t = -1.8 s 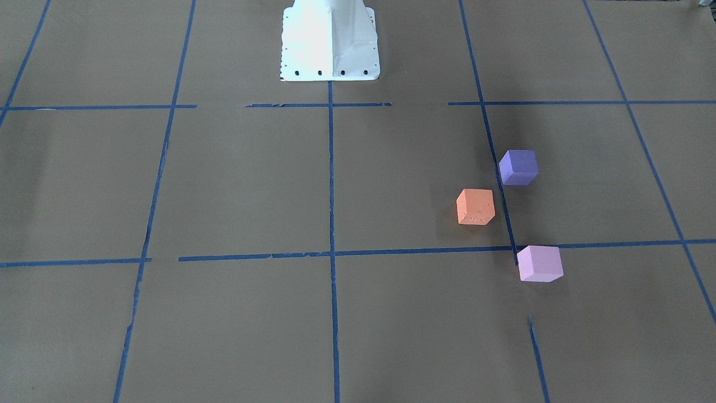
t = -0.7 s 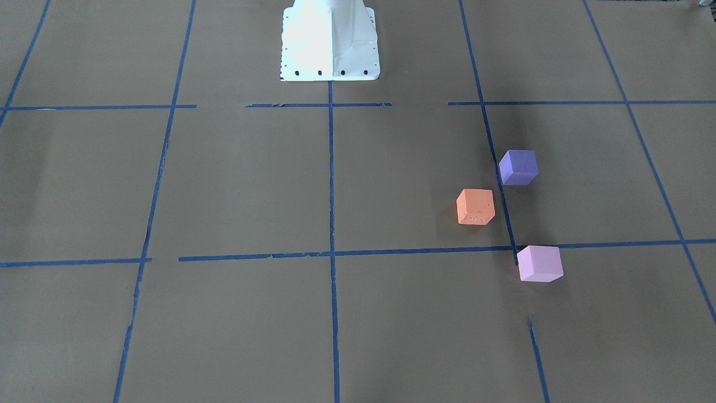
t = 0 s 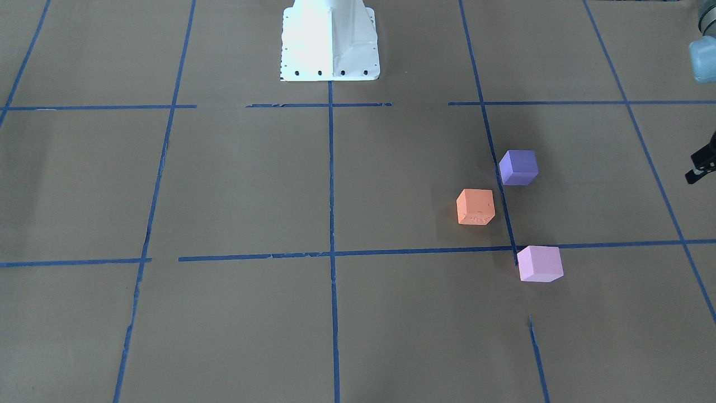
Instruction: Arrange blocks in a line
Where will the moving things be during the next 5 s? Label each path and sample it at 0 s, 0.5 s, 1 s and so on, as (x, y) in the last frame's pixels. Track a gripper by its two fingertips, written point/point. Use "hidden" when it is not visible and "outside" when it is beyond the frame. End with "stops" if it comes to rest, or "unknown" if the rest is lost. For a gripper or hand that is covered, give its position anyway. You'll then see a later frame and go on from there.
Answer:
orange block: (475, 207) (475, 207) (475, 207) (475, 207) (475, 207) (475, 207) (475, 207) (475, 207) (496, 207) (528, 207) (561, 207)
robot's left gripper: outside/(690, 179) (652, 207)/(608, 198) (548, 210)/(508, 199) (504, 211)/(466, 202) (498, 208)/(460, 203) (494, 208)/(457, 205) (493, 210)/(458, 208) (486, 209)/(458, 209) (503, 213)/(479, 213) (564, 210)/(537, 210) (576, 206)/(549, 206)

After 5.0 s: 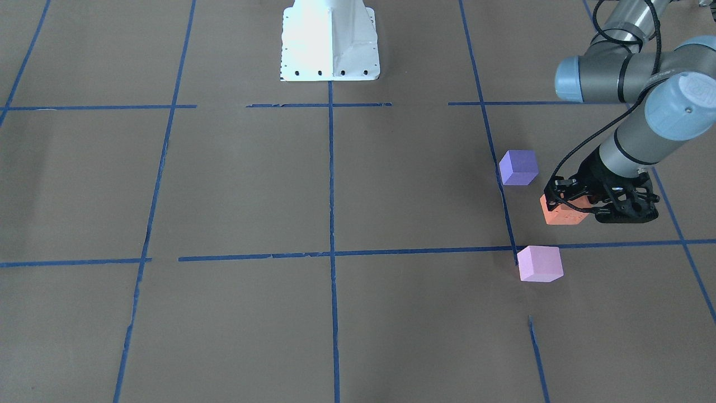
orange block: (563, 207) (554, 208) (546, 209) (539, 209) (535, 209) stops
robot's left gripper: (575, 207)/(549, 206) (563, 211)/(538, 210) (552, 213)/(528, 211) (548, 212)/(525, 211) (544, 212)/(521, 211) (542, 213)/(519, 211) (542, 213)/(519, 212) (546, 214)/(516, 211) (550, 213)/(514, 211) (553, 214)/(516, 211) (564, 209)/(525, 208)

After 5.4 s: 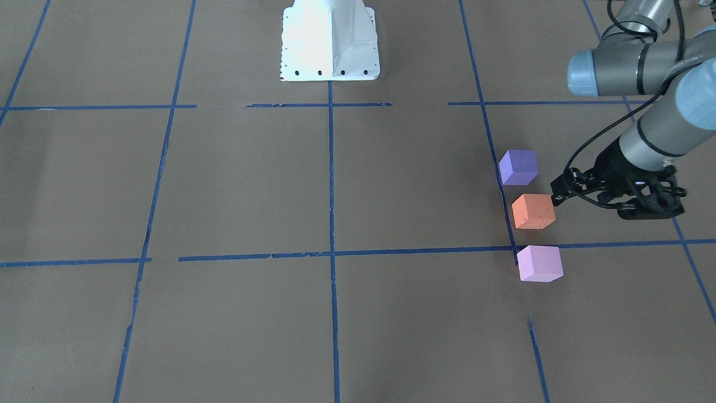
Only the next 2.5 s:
robot's left gripper: (597, 201)/(555, 201) (696, 194)/(651, 190) outside outside outside outside

